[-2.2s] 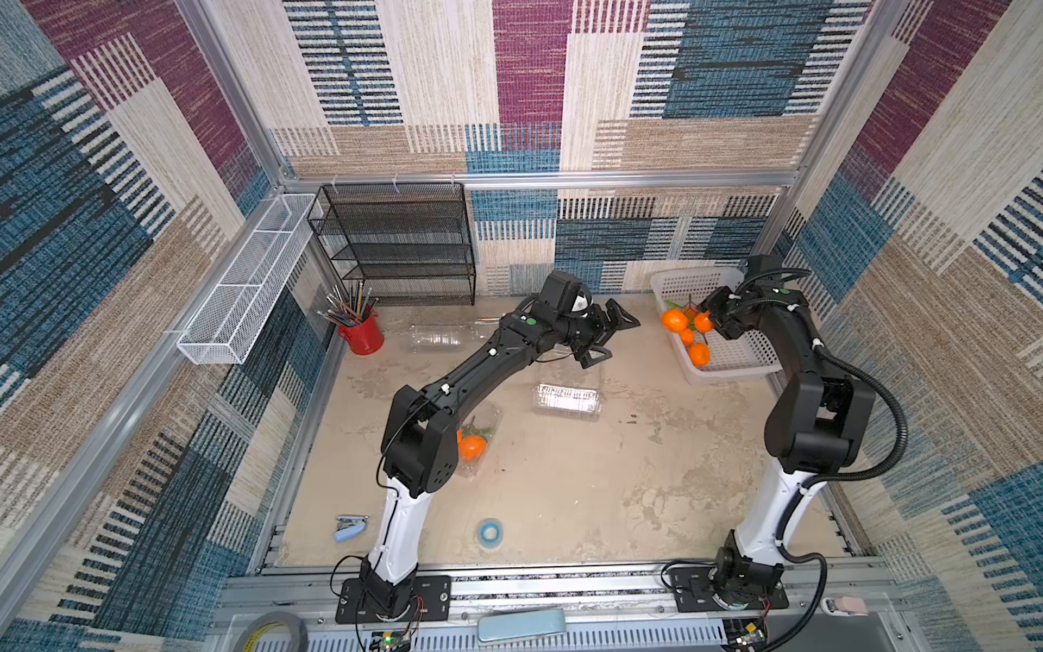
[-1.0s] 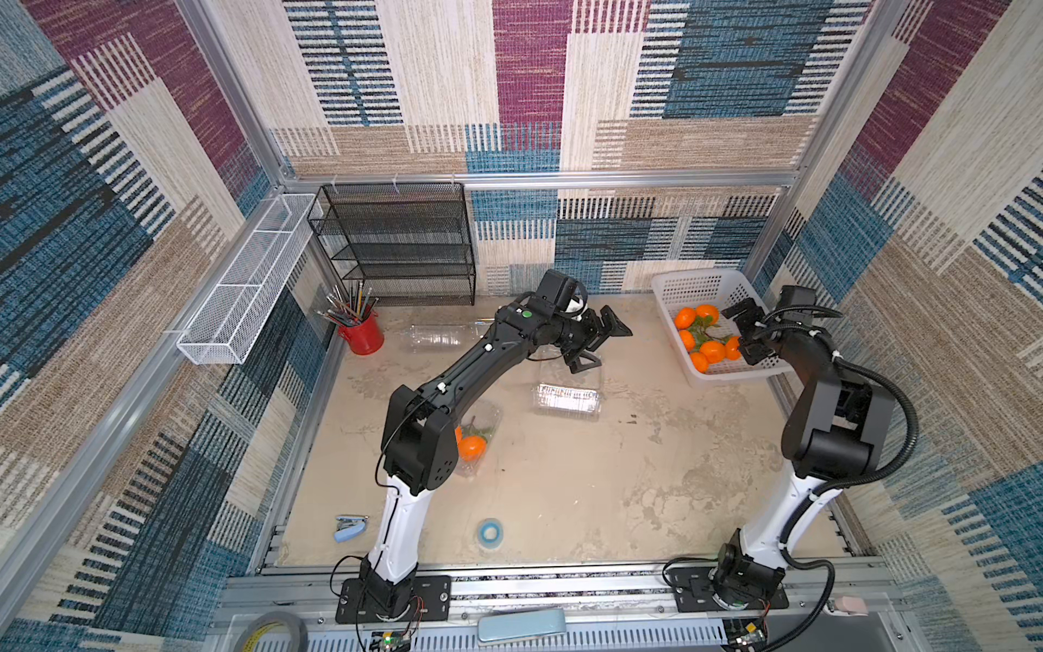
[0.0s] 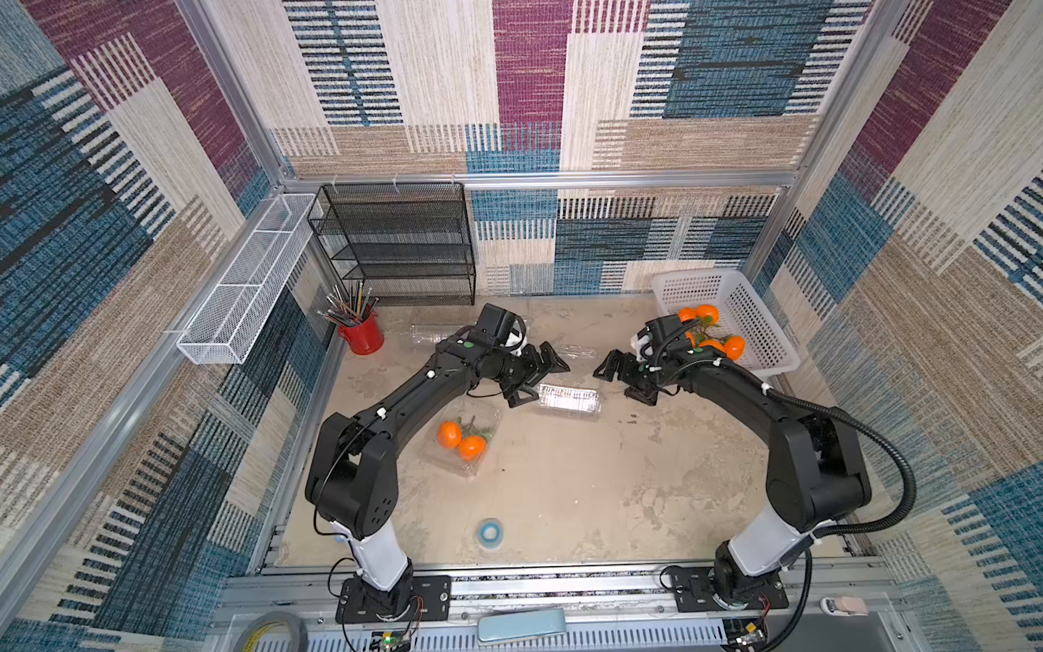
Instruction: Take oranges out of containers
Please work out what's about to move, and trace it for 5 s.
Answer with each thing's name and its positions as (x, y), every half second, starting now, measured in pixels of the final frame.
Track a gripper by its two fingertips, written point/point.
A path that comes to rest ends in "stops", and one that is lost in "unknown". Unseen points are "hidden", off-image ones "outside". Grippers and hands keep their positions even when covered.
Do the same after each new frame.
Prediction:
clear plastic clamshell container: (569, 386) (567, 388) (570, 388) (577, 347) (574, 306) stops
clear plastic clamshell container: (463, 435) (463, 435) (463, 435) (463, 435) (463, 435) (463, 435) (463, 435) (463, 435) (463, 435) (467, 435) (485, 437)
robot's left gripper: (540, 396)/(570, 370) (539, 397)/(567, 370) (539, 396)/(567, 368) (535, 377)/(563, 348) (520, 370)/(546, 339) (515, 366)/(538, 334) (502, 370)/(528, 338) (443, 410)/(475, 378) (411, 448)/(442, 414) (420, 446)/(445, 412) (481, 408)/(505, 379)
robot's right gripper: (596, 373)/(625, 391) (586, 402)/(608, 412) (596, 411)/(602, 413) (613, 364)/(614, 364) (605, 322)/(606, 322) (596, 336)/(601, 337) (587, 310)/(613, 316) (577, 312)/(611, 320) (530, 396)/(564, 397) (514, 414)/(546, 416) (543, 399)/(576, 410)

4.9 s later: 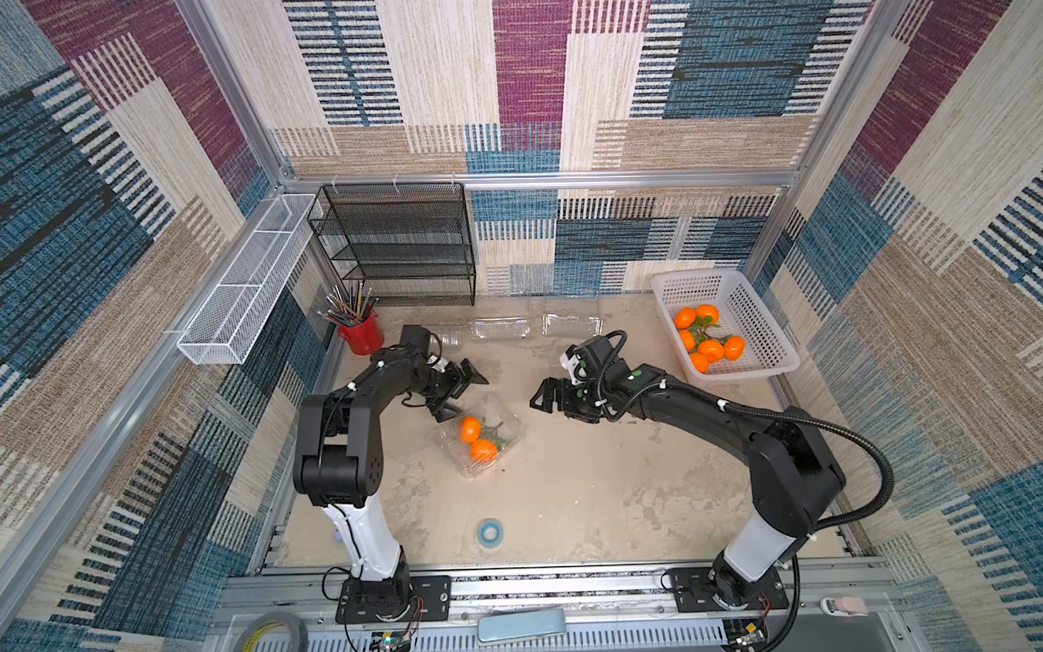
clear plastic clamshell container: (482, 435) (494, 442) (497, 440) (518, 431) (543, 419) stops
pair of oranges on a leafy stem: (477, 440) (489, 443) (493, 442) (513, 432) (539, 419) stops
robot's left gripper: (463, 413)/(487, 383) (481, 378)/(509, 350) (441, 464)/(468, 428) (487, 433)/(509, 400) (506, 417)/(527, 386) stops
robot's right gripper: (531, 404)/(563, 412) (564, 415)/(597, 427) (530, 422)/(558, 429) (529, 430)/(557, 437) (562, 415)/(589, 427) (562, 413)/(584, 427) (558, 406)/(578, 420) (559, 400)/(581, 413) (562, 401)/(585, 415) (559, 392)/(581, 405) (558, 390)/(576, 403)

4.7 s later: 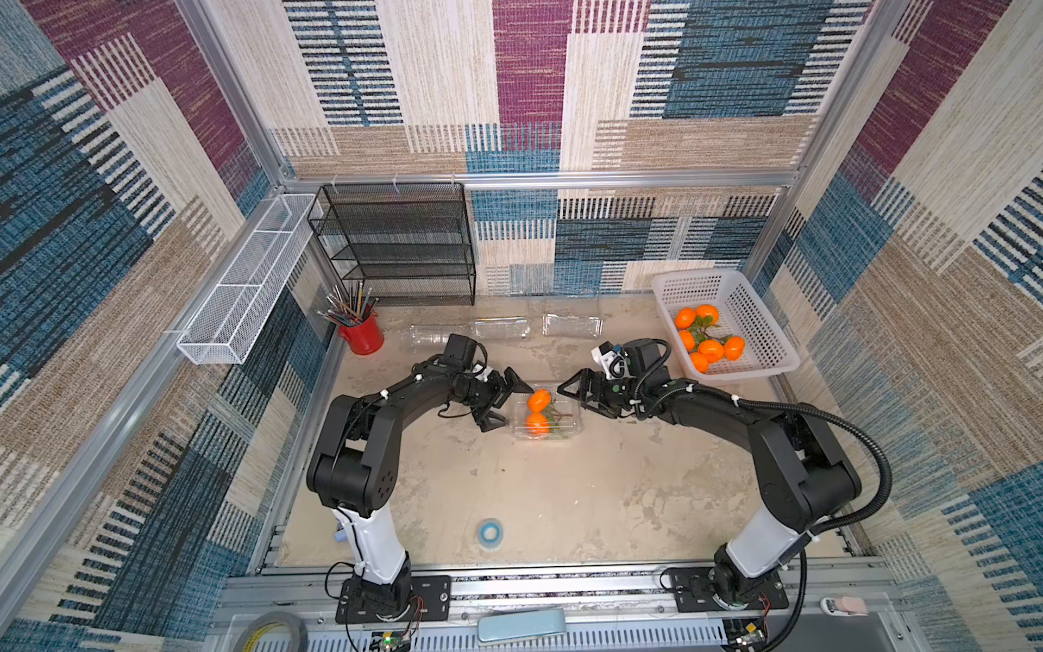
clear plastic clamshell container: (546, 412) (546, 412) (548, 411) (550, 412) (554, 412) (560, 409) (562, 404) stops
pair of oranges on a leafy stem: (539, 412) (538, 412) (543, 413) (547, 414) (551, 412) (557, 409) (560, 403) stops
robot's left gripper: (510, 422)/(533, 392) (513, 420)/(534, 389) (519, 415)/(539, 383) (524, 413)/(544, 382) (527, 403)/(547, 372) (502, 405)/(519, 371) (518, 427)/(532, 393) (530, 432)/(542, 402) stops
robot's right gripper: (559, 390)/(580, 403) (557, 390)/(573, 402) (557, 396)/(568, 409) (560, 400)/(565, 411) (566, 403)/(568, 410) (577, 399)/(577, 404) (583, 386)/(583, 391) stops

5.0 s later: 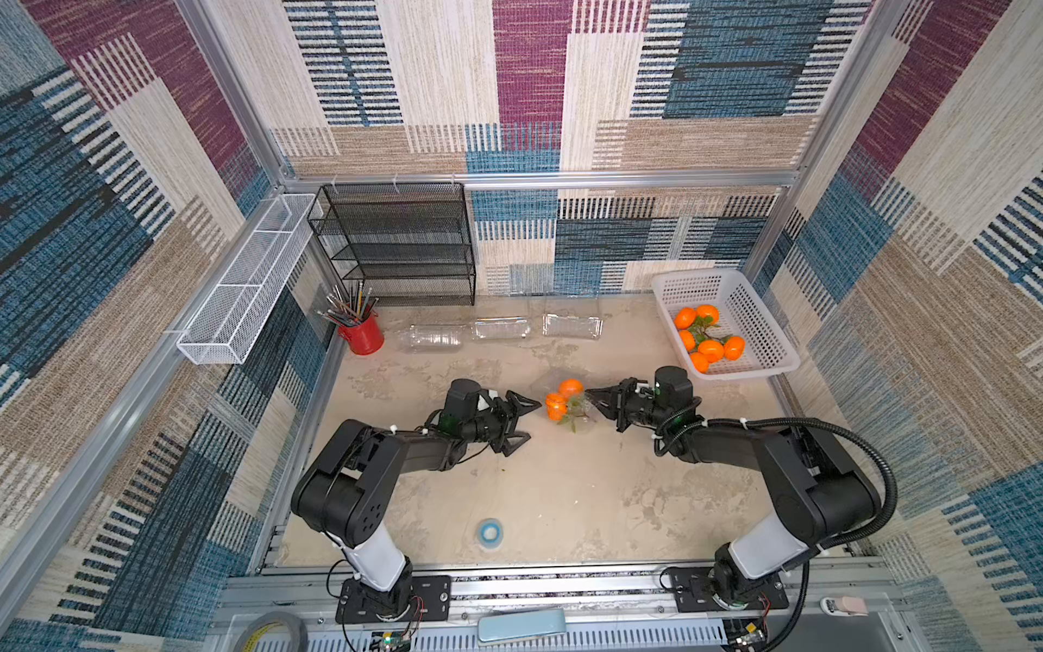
robot's left gripper: (530, 436)/(540, 405) (533, 435)/(543, 405) (531, 441)/(542, 412) (528, 449)/(542, 422) (525, 451)/(541, 424) (506, 424)/(533, 396) (503, 398)/(534, 375) (527, 412)/(556, 389) (538, 428)/(565, 402) (536, 428)/(561, 400) (522, 427)/(547, 398)
robot's right gripper: (586, 391)/(586, 397) (586, 393)/(586, 398) (582, 398)/(582, 403) (575, 383)/(574, 389) (575, 364)/(572, 381) (580, 335)/(587, 370) (588, 364)/(610, 390) (576, 395)/(604, 414) (580, 379)/(612, 394) (563, 380)/(597, 390) (556, 392)/(586, 397)

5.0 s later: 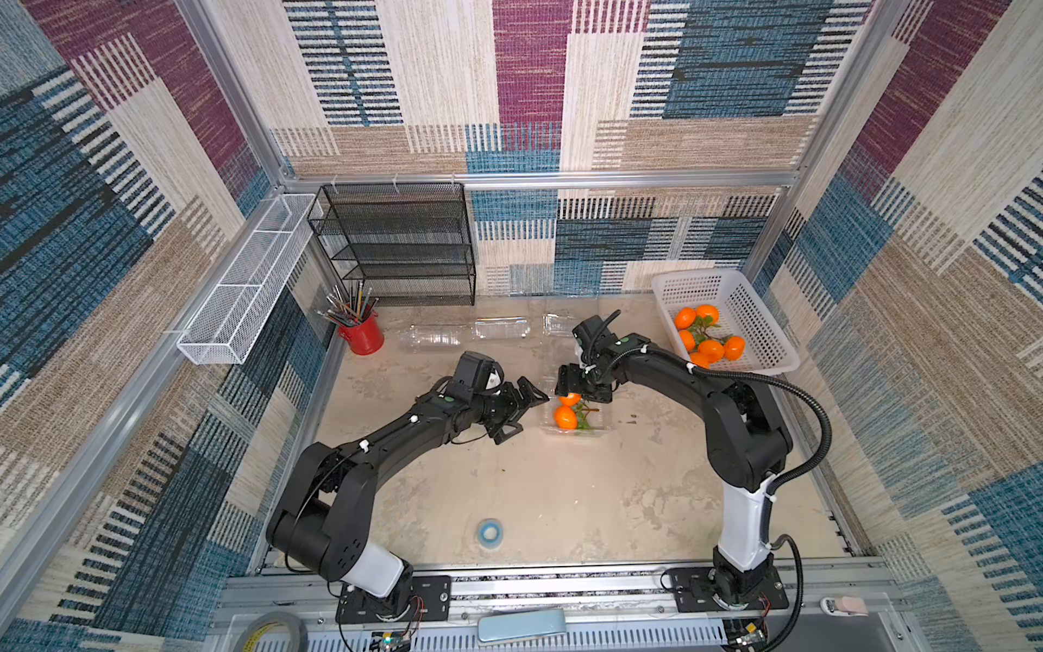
pair of oranges on a leafy stem: (569, 407) (573, 409) (576, 407) (578, 390) (602, 350) (651, 325) (704, 331) (727, 341) (727, 346) stops
robot's left gripper: (522, 427)/(547, 398) (518, 433)/(543, 405) (516, 440)/(540, 410) (524, 410)/(548, 380) (532, 386)/(557, 356) (572, 366)/(599, 338) (606, 372)/(634, 346) (611, 371)/(640, 345) (592, 362)/(622, 337) (549, 359)/(580, 337) (449, 361)/(485, 340)
robot's right gripper: (556, 392)/(586, 397) (561, 399)/(584, 402) (565, 394)/(586, 397) (562, 373)/(583, 377) (587, 331)/(607, 339) (650, 291)/(667, 303) (713, 313)/(730, 328) (727, 323)/(744, 339) (724, 310)/(753, 336) (717, 293)/(747, 319) (671, 301)/(705, 321)

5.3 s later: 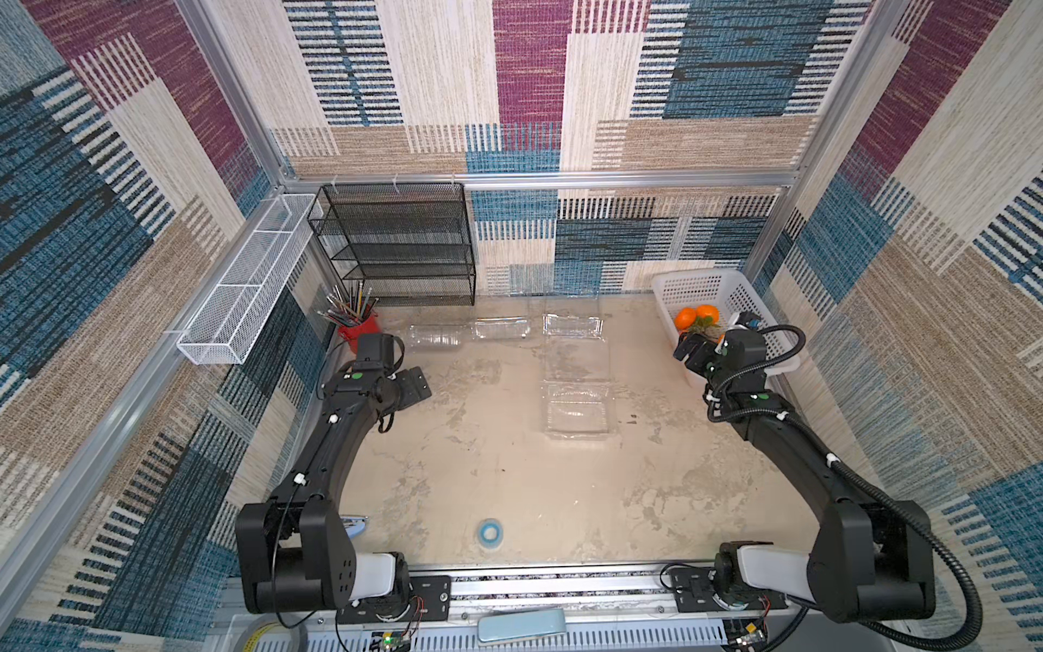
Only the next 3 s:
robot's left gripper: (382, 407)/(422, 387) (366, 414)/(406, 400) (370, 399)/(409, 386) (370, 400)/(409, 388) (379, 405)/(420, 396) stops
robot's right gripper: (683, 335)/(719, 354) (687, 366)/(728, 380) (681, 377)/(723, 383) (685, 379)/(727, 386) (687, 387)/(730, 393) (684, 376)/(726, 382) (683, 376)/(725, 381)

